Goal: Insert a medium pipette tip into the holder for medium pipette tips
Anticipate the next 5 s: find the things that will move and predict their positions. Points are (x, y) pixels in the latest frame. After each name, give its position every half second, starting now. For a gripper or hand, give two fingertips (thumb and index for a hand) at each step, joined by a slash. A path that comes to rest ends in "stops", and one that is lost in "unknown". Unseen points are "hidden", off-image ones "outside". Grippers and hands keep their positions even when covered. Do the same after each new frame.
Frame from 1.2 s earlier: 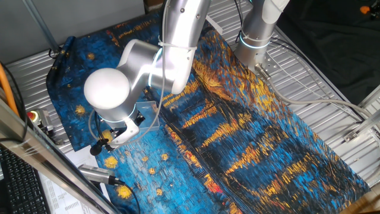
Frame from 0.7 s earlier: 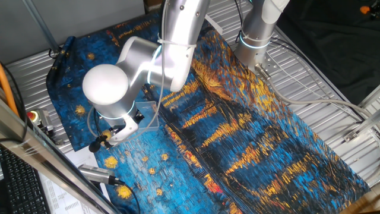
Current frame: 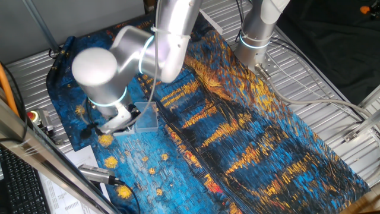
small clear pipette tip: hidden (129, 129) (129, 128) (129, 126) (128, 125) (128, 123) (129, 123) (129, 122) stops
gripper: (129, 128)/(128, 129) (129, 129)/(128, 129) (129, 128)/(128, 128) (129, 126)/(128, 126) (129, 126)/(128, 126) (129, 124)/(128, 124) (129, 124)/(128, 125) (129, 124)/(128, 125) (129, 123)/(128, 123) (128, 120)/(127, 120) (127, 119)/(126, 120)

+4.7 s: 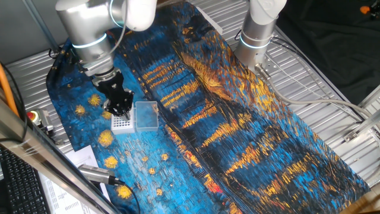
human hand: outside outside outside outside outside outside outside (97, 154)/(104, 136) (104, 156)/(112, 139) (34, 197)/(46, 187) outside
gripper: (128, 120)/(127, 120) (127, 119)/(126, 119) (126, 117)/(122, 120) (126, 119)/(122, 122) (127, 121)/(122, 123) (128, 121)/(123, 121) (126, 118)/(126, 118) (127, 116)/(127, 116) (128, 116)/(128, 116) (129, 115)/(129, 115) (130, 110)/(130, 110)

